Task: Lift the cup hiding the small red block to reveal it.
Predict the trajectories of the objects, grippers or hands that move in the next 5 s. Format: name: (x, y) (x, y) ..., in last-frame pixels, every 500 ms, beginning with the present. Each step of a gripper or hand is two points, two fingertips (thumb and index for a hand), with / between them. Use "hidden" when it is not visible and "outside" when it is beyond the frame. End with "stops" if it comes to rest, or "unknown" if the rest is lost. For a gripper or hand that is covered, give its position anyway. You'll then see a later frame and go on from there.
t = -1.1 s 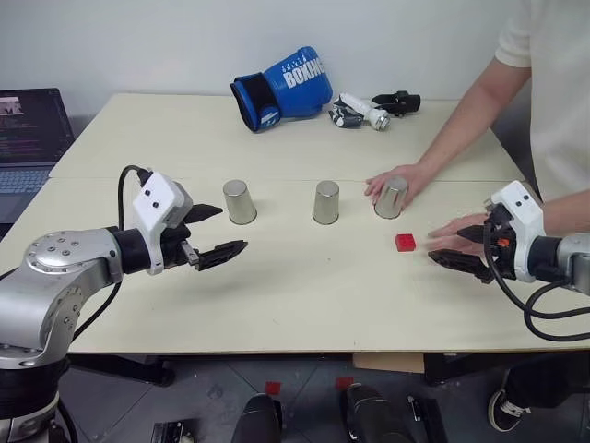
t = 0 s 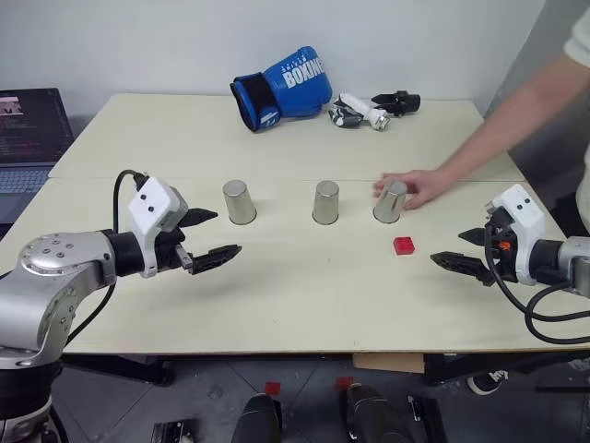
steel cup: (390, 202) (390, 202) (396, 207) (405, 216) (415, 225) (375, 206) (328, 206) (343, 206) (336, 206) (327, 210) (313, 214)
steel cup: (325, 202) (325, 202) (325, 202) (325, 202) (325, 202) (359, 203) (400, 203) (416, 207) (408, 205) stops
left gripper: (218, 214)/(242, 247) (217, 214)/(240, 247) (217, 213)/(239, 246) (217, 212)/(239, 246) (217, 211)/(239, 246) (215, 213)/(237, 247) (212, 214)/(234, 249) (274, 217)/(301, 242) (325, 200)/(349, 211) (317, 200)/(340, 208) (304, 201)/(330, 207)
right gripper: (457, 234)/(430, 256) (457, 236)/(430, 256) (457, 235)/(431, 256) (458, 233)/(431, 254) (458, 232)/(431, 253) (441, 233)/(416, 256) (419, 235)/(397, 259) (400, 226)/(378, 251) (420, 229)/(392, 255) stops
hand on the left: (405, 208)/(374, 195) outside outside outside (430, 235)/(395, 236) (404, 203)/(380, 204) (383, 179)/(361, 182) outside outside outside outside
hand on the right: outside outside outside outside (342, 176)/(317, 190) (380, 201)/(363, 216) (444, 221)/(441, 234) outside outside outside outside

